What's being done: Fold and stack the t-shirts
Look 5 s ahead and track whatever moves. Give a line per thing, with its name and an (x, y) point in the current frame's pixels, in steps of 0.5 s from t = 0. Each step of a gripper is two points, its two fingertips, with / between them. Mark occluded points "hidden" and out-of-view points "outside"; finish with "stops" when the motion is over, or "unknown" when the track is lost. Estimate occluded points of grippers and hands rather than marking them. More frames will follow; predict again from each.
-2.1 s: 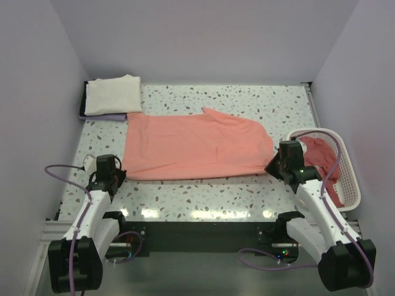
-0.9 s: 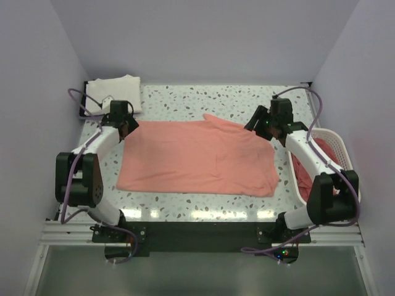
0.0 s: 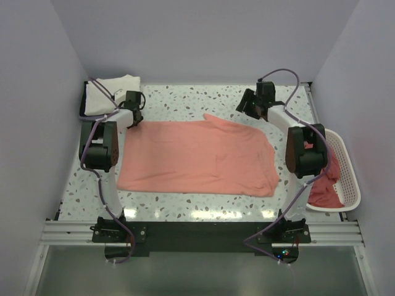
robot's right gripper: (237, 109)/(247, 113) (232, 113)/(241, 116) (220, 118)/(230, 119) (224, 122)/(225, 122) (233, 116)/(233, 116) (233, 118)/(233, 118) (233, 119)/(233, 119) (232, 119)/(232, 119) (231, 119)/(231, 119) (233, 120)/(233, 120) (241, 117)/(241, 117)

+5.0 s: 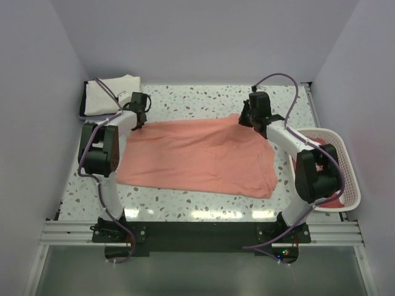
salmon pink t-shirt: (197, 156) (197, 157) (197, 157) (197, 155) (197, 155) (197, 158) (197, 163) (197, 165) stops
robot's left gripper: (134, 125)/(134, 125) (133, 122)/(133, 122) (130, 119)/(130, 119) (129, 116)/(129, 116) (128, 117)/(129, 116) (128, 118)/(129, 118) (127, 129)/(128, 129) (123, 137)/(124, 137) (119, 149)/(126, 140) (136, 148)/(144, 140) (137, 147)/(147, 142)
robot's right gripper: (241, 119)/(241, 119) (244, 125)/(244, 125) (242, 125)/(243, 125) (240, 120)/(240, 120) (238, 122)/(238, 122) (240, 123)/(240, 123) (244, 138)/(244, 138) (243, 142)/(243, 142) (239, 150)/(247, 153) (234, 138)/(244, 140) (228, 145)/(237, 146)

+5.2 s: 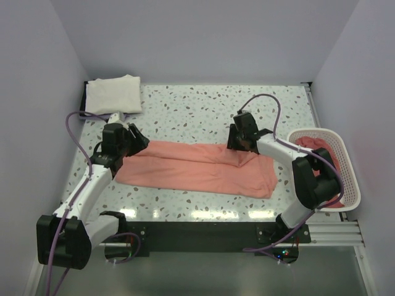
robot's right gripper: (228, 146)/(236, 147) (234, 152)/(235, 152) (225, 173)/(226, 173) (220, 168)/(229, 168) (212, 156)/(221, 155) (215, 155)/(221, 154) (224, 157)/(224, 157) (243, 169)/(243, 169) (255, 186)/(255, 186) (252, 191)/(257, 192) (220, 167)/(226, 167)

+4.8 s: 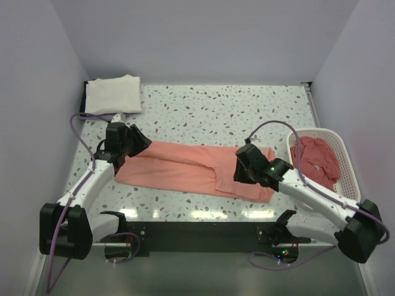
salmon pink t-shirt: (197, 170) (197, 170) (197, 170) (197, 170) (197, 170) (197, 170) (197, 168) (198, 159) (200, 153) (204, 154) (208, 150)
robot's left gripper: (142, 146)/(150, 142) (146, 145)/(153, 141) (142, 147)/(149, 143) (139, 154)/(145, 151) (138, 156)/(144, 152) (152, 160)/(159, 157) (154, 169)/(160, 167) (156, 171)/(161, 169) (189, 184)/(194, 183) (193, 171)/(201, 171) (184, 195)/(189, 196)
robot's right gripper: (234, 176)/(241, 177) (200, 151)/(206, 152) (192, 155)/(197, 155) (187, 158)/(191, 158) (193, 158)/(198, 158) (242, 155)/(250, 158) (245, 169)/(254, 172) (238, 142)/(246, 145) (221, 110)/(229, 112) (222, 106)/(234, 108) (228, 121)/(238, 123)

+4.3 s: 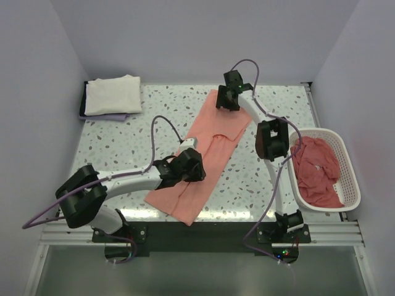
salmon pink t-shirt: (202, 155) (206, 152) (210, 148) (214, 145) stops
robot's left gripper: (197, 174)/(205, 174) (183, 188)/(189, 189) (195, 194)/(199, 195) (216, 185)/(222, 187) (196, 164)/(204, 164) (177, 186)/(185, 186) (176, 195)/(183, 195) (180, 196)/(185, 196) (182, 197)/(185, 197) (185, 202)/(185, 202) (187, 206)/(187, 206)
robot's right gripper: (219, 107)/(230, 109) (228, 114)/(239, 116) (226, 120)/(235, 122) (221, 104)/(234, 106) (227, 97)/(242, 101) (235, 181)/(246, 186) (231, 197)/(239, 202) (229, 202)/(235, 206) (229, 205)/(233, 208) (233, 209)/(233, 209) (240, 206)/(240, 206)

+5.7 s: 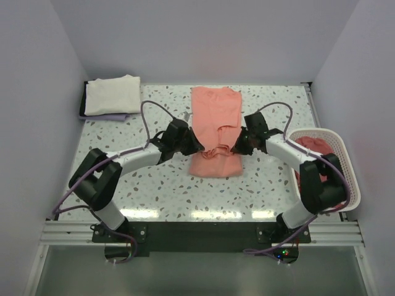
salmon pink t-shirt: (216, 132) (217, 125) (217, 123) (217, 120) (217, 118) (217, 118) (217, 118) (217, 118) (217, 119) (217, 119) (215, 124)
robot's left gripper: (203, 148)/(203, 148) (199, 134)/(199, 134) (199, 121)/(200, 121) (198, 120)/(198, 119) (190, 117)/(197, 114) (204, 119)/(205, 119) (213, 127)/(213, 127) (210, 115)/(211, 115) (209, 117)/(209, 117) (207, 119)/(208, 119) (197, 132)/(198, 132)
robot's right gripper: (232, 151)/(232, 151) (234, 134)/(234, 134) (235, 124)/(235, 124) (237, 122)/(237, 122) (235, 113)/(240, 118) (223, 121)/(226, 123) (221, 123)/(223, 124) (221, 114)/(224, 115) (226, 111)/(232, 113) (227, 117)/(233, 119) (223, 131)/(229, 133)

